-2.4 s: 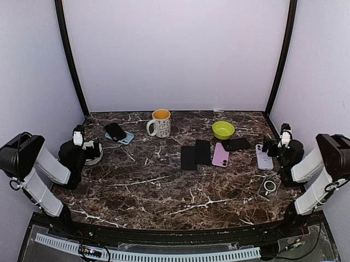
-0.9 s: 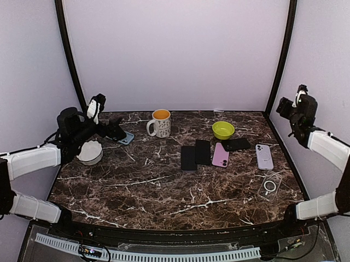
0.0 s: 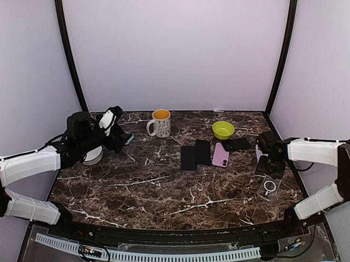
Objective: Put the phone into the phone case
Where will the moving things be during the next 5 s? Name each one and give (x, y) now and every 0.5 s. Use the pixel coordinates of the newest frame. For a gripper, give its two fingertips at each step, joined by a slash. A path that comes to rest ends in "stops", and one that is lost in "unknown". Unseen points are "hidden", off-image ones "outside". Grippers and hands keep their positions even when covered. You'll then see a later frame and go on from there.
clear phone case with white ring: (270, 186) (271, 188) (274, 160) (238, 142) (215, 169) (214, 193) (213, 198) stops
robot's left gripper: (115, 119)/(132, 135) (113, 118)/(130, 133) (113, 117)/(130, 133) (113, 118)/(130, 133) (115, 119)/(131, 134) (116, 121)/(132, 136) (116, 122)/(132, 137) (118, 124)/(133, 139) (119, 126)/(134, 141) (119, 128)/(134, 143) (120, 129)/(135, 144)
robot's right gripper: (262, 169)/(276, 173) (265, 177)/(265, 177) (276, 148)/(276, 148) (223, 111)/(223, 111) (202, 163)/(202, 163) (203, 189)/(203, 189) (196, 191)/(206, 192) (199, 163)/(217, 165) (197, 144)/(217, 145) (194, 150)/(212, 149) (195, 149)/(208, 149)

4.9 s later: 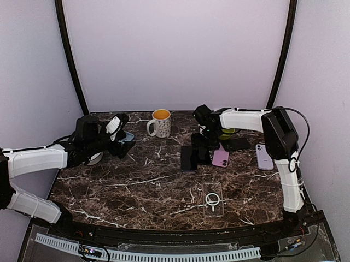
black phone: (203, 152) (203, 152) (203, 144) (202, 131) (212, 145) (225, 164) (220, 179) (211, 193) (213, 194) (214, 195) (212, 197)
robot's left gripper: (120, 128)/(135, 143) (121, 129)/(136, 144) (122, 129)/(137, 145) (134, 132)/(145, 150) (139, 117)/(151, 133) (145, 117)/(162, 140) (144, 135)/(163, 147) (157, 165)/(174, 172) (158, 146)/(179, 154) (150, 137)/(170, 143) (150, 138)/(170, 145)
robot's right gripper: (194, 149)/(209, 149) (194, 150)/(208, 150) (193, 138)/(207, 138) (194, 122)/(208, 122) (206, 130)/(222, 131) (216, 156)/(233, 156) (213, 170)/(230, 170) (201, 184)/(220, 184) (206, 185)/(224, 184) (204, 185)/(222, 183) (202, 190)/(220, 188)

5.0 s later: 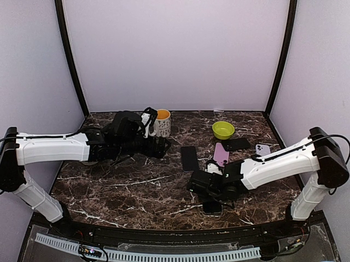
clear phone case with white ring: (213, 199) (214, 200) (217, 200) (220, 200) (220, 200) (216, 200) (213, 199) stops
black phone: (212, 197) (214, 200) (227, 196) (240, 192) (241, 193) (233, 185) (221, 178) (213, 188) (212, 195) (212, 196) (213, 198)
robot's left gripper: (150, 138)/(170, 145) (150, 138)/(170, 145) (150, 138)/(170, 145) (164, 153)/(179, 161) (177, 168)/(188, 178) stops
robot's right gripper: (202, 190)/(220, 188) (206, 192)/(223, 193) (213, 187)/(231, 189) (235, 182)/(252, 185) (238, 189)/(254, 189) (224, 183)/(240, 183) (212, 173)/(230, 171) (201, 184)/(219, 182) (203, 189)/(220, 187) (204, 191)/(221, 189) (204, 193)/(221, 190)

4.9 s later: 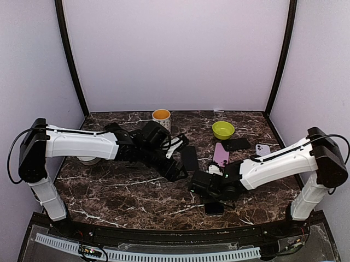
robot's right gripper: (204, 192)/(221, 190) (204, 194)/(221, 191) (203, 195)/(224, 192) (199, 191)/(223, 187) (219, 199)/(229, 199) (220, 204)/(224, 204) (221, 205)/(223, 205) (212, 195)/(228, 191) (201, 196)/(226, 194) (203, 203)/(226, 203) (203, 203)/(223, 202)

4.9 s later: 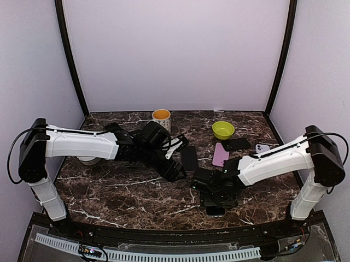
clear phone case with white ring: (215, 199) (210, 188) (207, 168) (206, 146) (204, 125) (203, 127) (198, 132) (191, 138) (192, 145) stops
black phone: (215, 199) (210, 188) (207, 168) (206, 146) (204, 125) (203, 127) (198, 132) (191, 138) (192, 145) stops
robot's left gripper: (174, 167)/(186, 177) (174, 165)/(186, 175) (177, 133)/(188, 147) (185, 119)/(195, 126) (193, 113)/(198, 117) (196, 116)/(198, 117) (192, 124)/(194, 126) (184, 130)/(184, 134) (185, 136)/(185, 140) (187, 139)/(186, 143) (187, 134)/(187, 137)
robot's right gripper: (204, 203)/(224, 203) (199, 200)/(218, 197) (197, 158)/(217, 155) (194, 135)/(215, 129) (193, 134)/(214, 125) (192, 135)/(213, 127) (193, 136)/(216, 123) (199, 147)/(205, 125) (199, 144)/(200, 133) (199, 139)/(199, 137) (200, 137)/(200, 135)

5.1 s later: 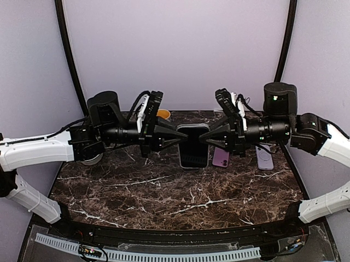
clear phone case with white ring: (194, 146) (193, 147) (194, 145) (197, 141) (194, 135) (192, 130) (198, 142) (216, 169) (225, 182) (229, 186) (230, 187)
black phone: (194, 146) (193, 147) (194, 145) (197, 141) (194, 135) (192, 130) (198, 142) (215, 169) (225, 182) (229, 186) (230, 187)
robot's left gripper: (187, 134)/(187, 137) (186, 135)/(186, 138) (188, 133)/(187, 141) (190, 147)/(190, 150) (186, 141)/(186, 143) (185, 139)/(185, 141) (167, 128)/(178, 140) (149, 122)/(166, 134) (147, 123)/(164, 135) stops
robot's right gripper: (200, 138)/(200, 134) (197, 132)/(197, 130) (200, 131)/(200, 128) (205, 122)/(206, 119) (202, 140)/(205, 131) (202, 136)/(202, 135) (205, 147)/(206, 146) (224, 173)/(225, 173) (231, 184)/(232, 185) (234, 187)/(235, 187) (235, 189)/(238, 190)

